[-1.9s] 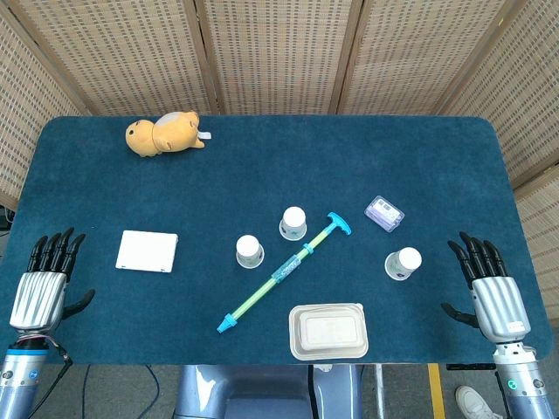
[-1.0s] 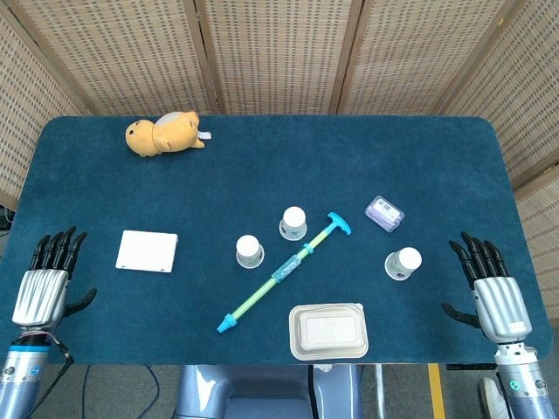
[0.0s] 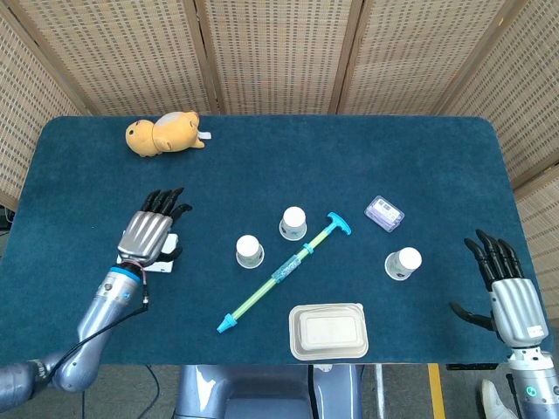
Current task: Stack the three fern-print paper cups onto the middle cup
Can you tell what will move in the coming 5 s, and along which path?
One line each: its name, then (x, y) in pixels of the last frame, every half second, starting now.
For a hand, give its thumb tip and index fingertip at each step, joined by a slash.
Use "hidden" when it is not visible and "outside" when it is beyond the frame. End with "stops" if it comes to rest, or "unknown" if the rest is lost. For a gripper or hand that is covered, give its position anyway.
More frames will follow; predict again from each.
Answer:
white fern-print paper cup: (250, 251) (250, 251) (250, 251) (251, 251) (259, 243) (290, 223) (308, 216) (305, 213) (299, 213) (295, 213) (296, 223)
left robot hand: (181, 248)/(191, 208) (208, 252)/(222, 213) (234, 254)/(248, 220) (247, 260)/(259, 230) (255, 252)/(267, 220) (283, 236)/(296, 199) (302, 227)/(318, 190) (300, 225)/(317, 188) (295, 225)/(312, 189) (289, 224)/(305, 187) (292, 230)/(309, 181)
right robot hand: (451, 304)/(465, 239) (459, 300)/(480, 235) (466, 297)/(491, 231) (472, 294)/(501, 229) (476, 293)/(508, 227) (479, 290)/(513, 225) (486, 287)/(523, 223) (490, 286)/(528, 223) (490, 285)/(529, 221) (491, 285)/(531, 222) (493, 285)/(534, 222)

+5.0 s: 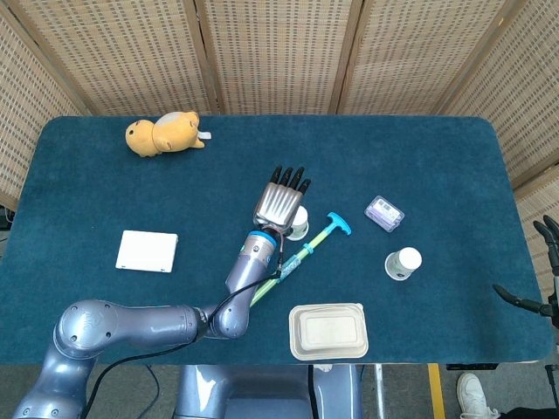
white fern-print paper cup: (403, 264) (403, 264) (403, 264) (403, 264) (403, 264) (403, 264) (403, 264) (405, 264) (397, 251) (370, 227) (332, 215)
left robot hand: (292, 230)/(309, 181) (269, 236)/(285, 177) (169, 264)/(171, 205) (107, 289)/(98, 231) (101, 292)/(91, 234) (104, 294)/(95, 237) (105, 294)/(97, 237) (106, 294)/(98, 237) (104, 293)/(95, 236) (102, 292)/(94, 234) (99, 289)/(89, 231)
right robot hand: (493, 285)/(534, 222) (488, 286)/(524, 223) (472, 286)/(496, 226) (437, 278)/(442, 220) (405, 275)/(409, 227) (400, 275)/(404, 238) (400, 275)/(402, 246) (402, 276)/(403, 250) (395, 263)/(396, 236) (369, 239)/(367, 212) (330, 229)/(325, 202)

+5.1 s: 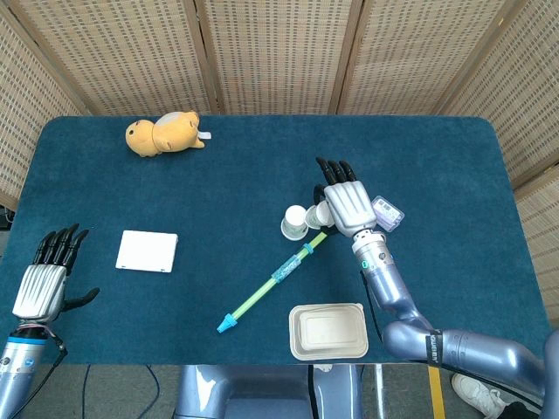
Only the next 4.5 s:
white fern-print paper cup: (324, 214) (307, 212) (301, 210) (297, 208) (298, 206) (298, 206) (298, 206) (297, 209) (296, 218) (295, 221)
right robot hand: (321, 228)/(316, 201) (305, 226)/(299, 199) (303, 224)/(294, 193) (308, 226)/(294, 183) (339, 242)/(327, 194) (342, 247)/(330, 198) (324, 241)/(310, 193) (315, 241)/(301, 194) (308, 249)/(292, 203) (332, 263)/(318, 210)

